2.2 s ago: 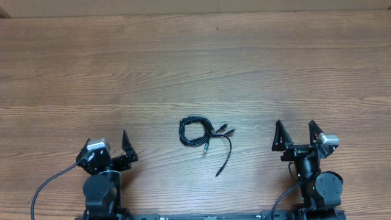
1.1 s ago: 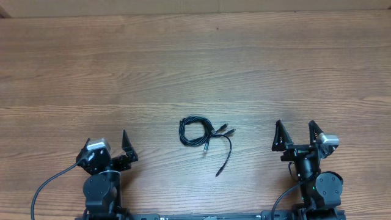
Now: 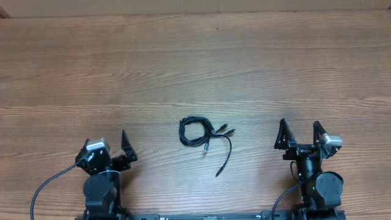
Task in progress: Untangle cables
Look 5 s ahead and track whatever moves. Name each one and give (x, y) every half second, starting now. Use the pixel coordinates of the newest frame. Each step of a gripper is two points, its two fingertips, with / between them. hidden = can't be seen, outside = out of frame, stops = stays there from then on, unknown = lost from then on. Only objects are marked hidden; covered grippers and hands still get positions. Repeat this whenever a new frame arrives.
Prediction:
robot's left gripper: (91, 140)/(123, 132) (91, 134)/(123, 127) (95, 123)/(131, 122) (90, 104)/(128, 104) (93, 71)/(132, 76) (96, 13)/(136, 20) (107, 11)/(146, 21) (105, 15)/(144, 25) (134, 40)/(165, 55) (145, 19)/(175, 36) (171, 29)/(197, 43)
robot's right gripper: (284, 120)/(314, 122) (285, 120)/(315, 122) (284, 119)/(315, 116) (292, 117)/(325, 114) (292, 117)/(325, 114) (291, 117)/(324, 115) (303, 103)/(343, 101) (290, 59)/(329, 60) (287, 67)/(325, 67) (284, 69)/(322, 68) (285, 69)/(322, 69)

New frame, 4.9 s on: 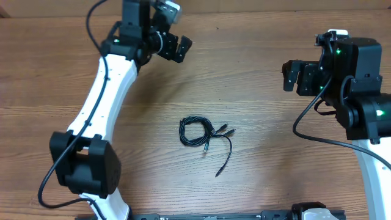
robot's left gripper: (167, 32)/(193, 44) (174, 36)/(200, 49) (179, 73)/(199, 80) (196, 106)/(217, 121) (185, 117)/(206, 135) (183, 117)/(202, 135) (193, 86)/(213, 106) (190, 36)/(212, 56) (169, 51)/(198, 69) (172, 80)/(200, 95) (178, 115)/(201, 132)

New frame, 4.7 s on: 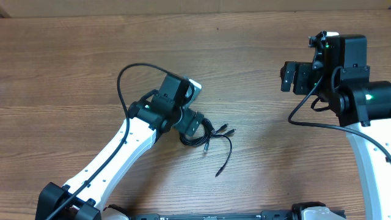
robot's left gripper: (170, 103)/(196, 118) (181, 122)/(202, 139) (181, 115)/(199, 135) (167, 111)/(187, 129) (172, 112)/(191, 130) (171, 118)/(190, 134) (174, 119)/(187, 129) (178, 119)/(193, 130) (186, 125)/(187, 127) (187, 126)/(187, 126) (191, 109)/(192, 109)

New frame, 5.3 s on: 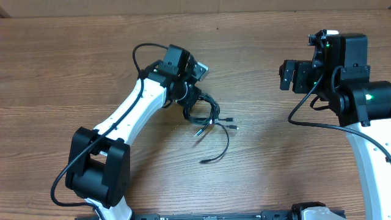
coiled black cable bundle: (206, 116) (209, 91) (210, 68) (215, 54) (225, 52) (232, 52) (235, 50) (239, 46) (240, 43) (242, 43) (247, 43)
robot's left gripper: (194, 97)/(195, 97) (195, 72)/(196, 73) (194, 49)/(195, 49) (194, 34)/(195, 34) (207, 31)/(208, 31) (216, 33)/(216, 33) (216, 30)/(217, 31) (218, 28)/(219, 29) (223, 25)/(224, 25) (221, 24)/(221, 24) (233, 27)/(234, 27)
robot's right gripper: (282, 71)/(318, 71) (282, 70)/(318, 71) (271, 73)/(305, 73) (248, 70)/(274, 67) (234, 69)/(256, 63) (236, 59)/(260, 55) (247, 57)/(264, 55) (239, 57)/(265, 54) (238, 57)/(264, 55) (237, 52)/(254, 57) (229, 56)/(244, 61)

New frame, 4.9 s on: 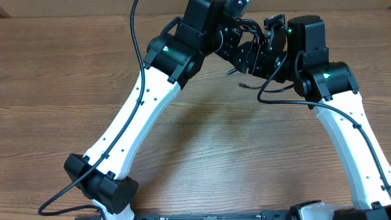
coiled black cable bundle: (247, 43) (246, 42) (243, 42) (243, 41) (248, 40) (251, 37) (249, 39) (244, 41) (236, 38) (243, 45) (257, 56)
robot's left gripper: (233, 27)/(234, 27) (230, 26)/(231, 26) (227, 25)/(228, 25) (228, 25)/(228, 25) (236, 27)/(236, 28) (235, 31)/(235, 31) (236, 34)/(236, 34) (228, 33)/(228, 33) (219, 26)/(220, 27) (225, 33)/(225, 33) (241, 41)/(242, 41)
robot's right gripper: (228, 56)/(243, 60) (231, 56)/(249, 61) (238, 54)/(252, 58) (243, 53)/(250, 54) (247, 48)/(254, 49) (250, 37)/(257, 39) (237, 38)/(265, 45) (238, 43)/(267, 49) (254, 44)/(284, 53) (279, 38)/(309, 47) (272, 46)/(298, 50)

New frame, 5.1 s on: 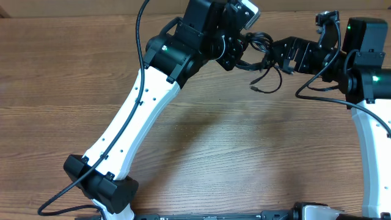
coiled black cable bundle: (260, 58) (261, 64) (261, 66) (260, 68) (263, 66) (270, 62) (278, 60) (263, 76) (246, 92) stops
robot's left gripper: (246, 43)/(246, 43) (249, 51)/(249, 51) (250, 50)/(250, 51) (250, 46)/(252, 48) (247, 42)/(263, 58) (244, 39)/(268, 63) (240, 45)/(264, 68) (245, 58)/(268, 78) (242, 58)/(266, 77) (239, 55)/(263, 75) (221, 46)/(246, 63)
robot's right gripper: (270, 48)/(295, 52) (272, 51)/(284, 52) (272, 51)/(277, 51) (273, 50)/(273, 50) (273, 47)/(273, 47) (278, 45)/(278, 45) (282, 43)/(282, 43) (281, 40)/(281, 40) (281, 41)/(283, 41) (273, 41)/(293, 42) (275, 41)/(303, 44)

